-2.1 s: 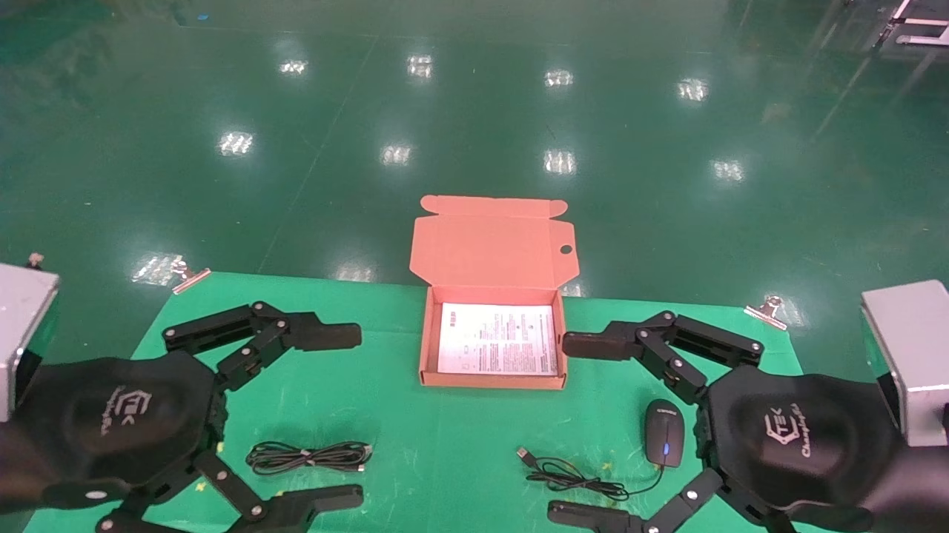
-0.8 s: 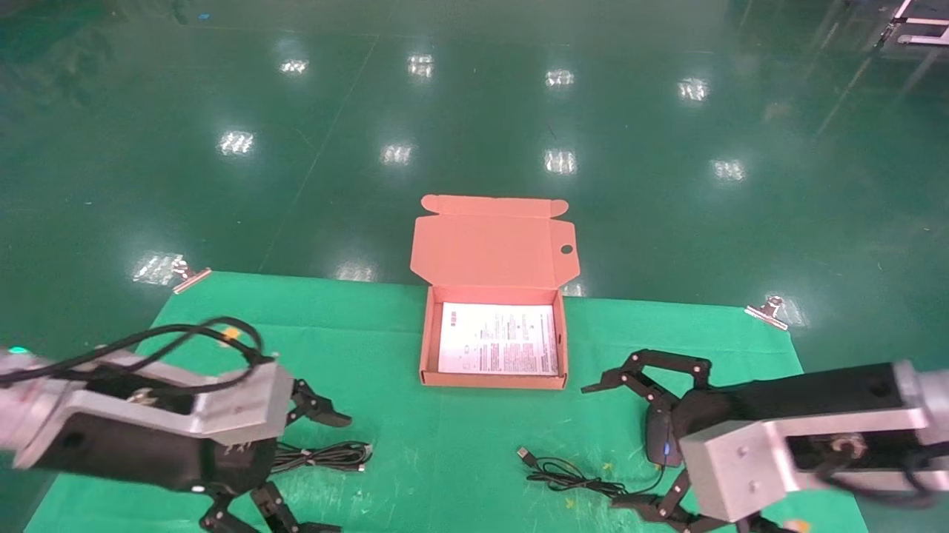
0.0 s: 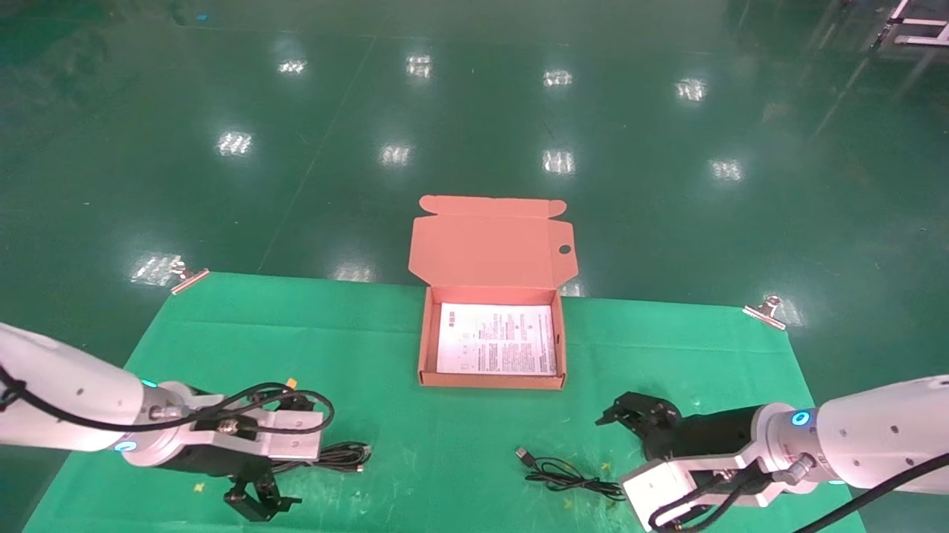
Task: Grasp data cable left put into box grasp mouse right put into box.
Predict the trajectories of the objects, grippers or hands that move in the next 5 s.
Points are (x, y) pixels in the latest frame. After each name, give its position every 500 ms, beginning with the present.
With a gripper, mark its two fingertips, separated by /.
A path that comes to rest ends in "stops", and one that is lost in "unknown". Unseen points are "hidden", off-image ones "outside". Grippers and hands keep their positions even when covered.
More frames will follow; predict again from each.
bundled black data cable: (308, 457) (308, 457) (308, 457) (308, 457) (308, 457) (311, 460) (308, 426) (312, 372) (340, 252) (346, 195) (322, 232)
black wired mouse: (652, 443) (652, 443) (652, 443) (652, 443) (652, 443) (652, 443) (661, 406) (648, 346) (553, 222) (488, 204) (498, 237)
robot's left gripper: (291, 503)/(306, 437) (306, 493)/(308, 434) (308, 495)/(306, 439) (300, 494)/(299, 439) (303, 487)/(302, 446) (305, 477)/(305, 458) (304, 459)/(305, 451) (306, 366)/(306, 359) (332, 260)/(332, 252) (339, 206)/(338, 198) (314, 238)/(313, 230)
robot's right gripper: (634, 500)/(602, 438) (611, 505)/(590, 443) (605, 511)/(587, 451) (618, 511)/(599, 453) (614, 507)/(598, 457) (607, 496)/(598, 469) (611, 466)/(609, 458) (637, 299)/(638, 296) (558, 177)/(559, 173) (502, 129)/(503, 124) (491, 165)/(492, 161)

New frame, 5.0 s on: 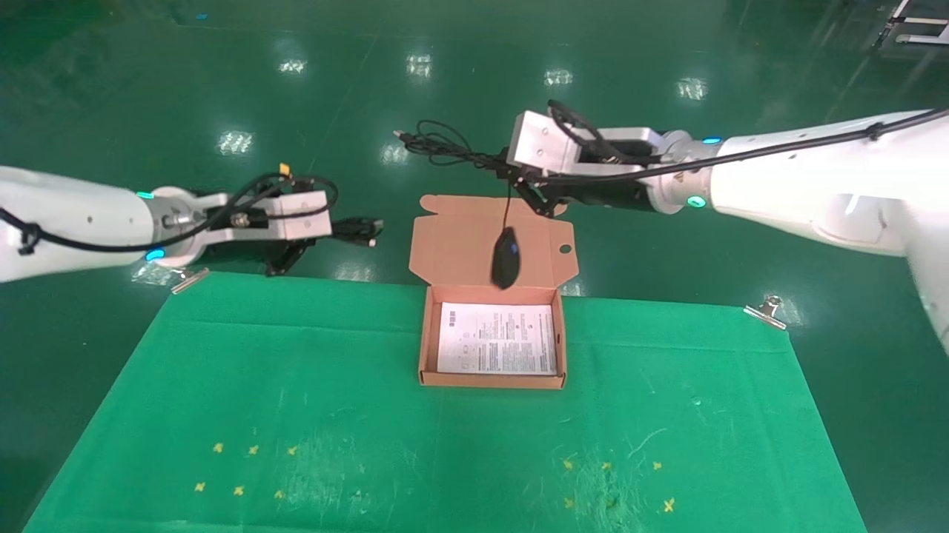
bundled black data cable: (322, 232) (286, 264) (288, 264) (328, 275) (368, 286) (408, 298) (440, 309) (472, 320) (495, 332) (489, 338) (488, 338)
black wired mouse: (498, 237) (492, 272) (466, 329) (475, 337) (484, 344) (494, 352) stops
robot's left gripper: (314, 238)/(313, 230) (275, 270)/(274, 263) (269, 273)/(268, 266) (269, 274)/(268, 267) (322, 290)/(322, 283) (414, 306)/(413, 299) (461, 317)/(461, 311) (485, 331)/(485, 324) (484, 333)/(484, 324) (462, 273)/(460, 245) (451, 266)/(440, 218)
robot's right gripper: (491, 165)/(492, 161) (475, 222)/(476, 218) (473, 277)/(474, 274) (503, 315)/(504, 312) (521, 324)/(523, 315) (605, 301)/(614, 269) (650, 299)/(665, 250) (665, 306)/(682, 251) (670, 310)/(686, 254) (693, 256)/(711, 196) (678, 261)/(696, 198)

